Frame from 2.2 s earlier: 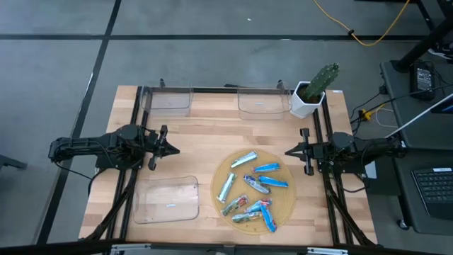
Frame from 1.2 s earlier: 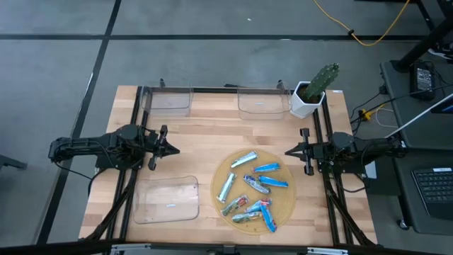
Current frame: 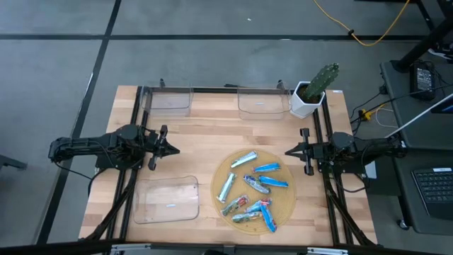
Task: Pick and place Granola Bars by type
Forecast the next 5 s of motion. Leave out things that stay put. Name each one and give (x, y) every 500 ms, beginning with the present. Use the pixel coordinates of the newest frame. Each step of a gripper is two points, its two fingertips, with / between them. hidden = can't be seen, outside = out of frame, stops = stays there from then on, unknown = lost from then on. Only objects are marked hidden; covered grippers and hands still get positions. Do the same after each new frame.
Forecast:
robot's right gripper: (285, 154)/(285, 153) (285, 154)/(285, 153) (285, 154)/(285, 153) (285, 154)/(285, 153) (285, 154)/(285, 153) (285, 154)/(285, 153) (285, 154)/(285, 153) (285, 154)/(285, 153) (289, 164)/(289, 163) (286, 144)/(286, 143) (284, 142)/(285, 136)

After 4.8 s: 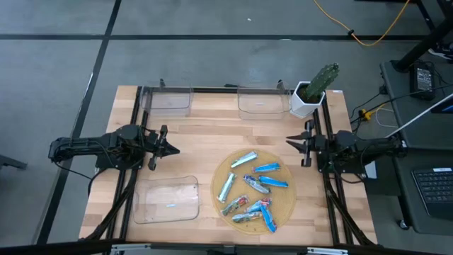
robot's right gripper: (286, 141)/(286, 138) (283, 140)/(284, 134) (275, 150)/(275, 143) (267, 157)/(266, 151) (255, 163)/(253, 154) (243, 162)/(239, 152) (241, 156)/(238, 146) (241, 157)/(238, 147) (243, 157)/(240, 148) (247, 158)/(244, 149) (248, 159)/(245, 149)

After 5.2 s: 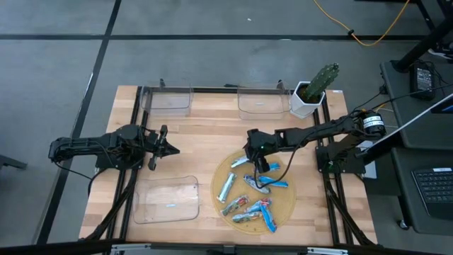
silver-green wrapped granola bar: (244, 159) (244, 159) (243, 158) (245, 157) (248, 157) (280, 191) (298, 203) (274, 193) (260, 178) (254, 158) (254, 133)
robot's right gripper: (247, 161)/(244, 149) (242, 166)/(237, 154) (239, 164)/(236, 157) (238, 161)/(237, 160) (242, 159)/(242, 158) (280, 196)/(279, 196) (299, 208)/(299, 208) (283, 211)/(283, 211) (253, 178)/(253, 178) (248, 161)/(248, 160) (248, 130)/(248, 130)

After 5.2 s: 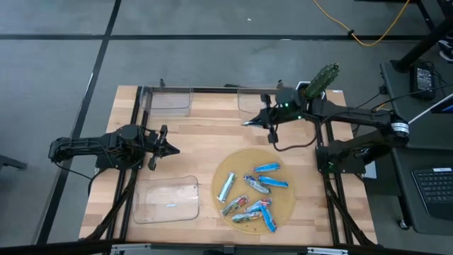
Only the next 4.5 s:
silver-green wrapped granola bar: (255, 123) (256, 119) (257, 120) (257, 121) (254, 123) (256, 119) (257, 116) (258, 113) (265, 101) (265, 100)
robot's right gripper: (249, 124)/(249, 123) (251, 119)/(251, 119) (252, 120)/(252, 120) (252, 121)/(252, 121) (249, 124)/(249, 123) (250, 119)/(250, 118) (251, 116)/(251, 116) (252, 112)/(252, 112) (259, 101)/(259, 100) (260, 100)/(260, 100)

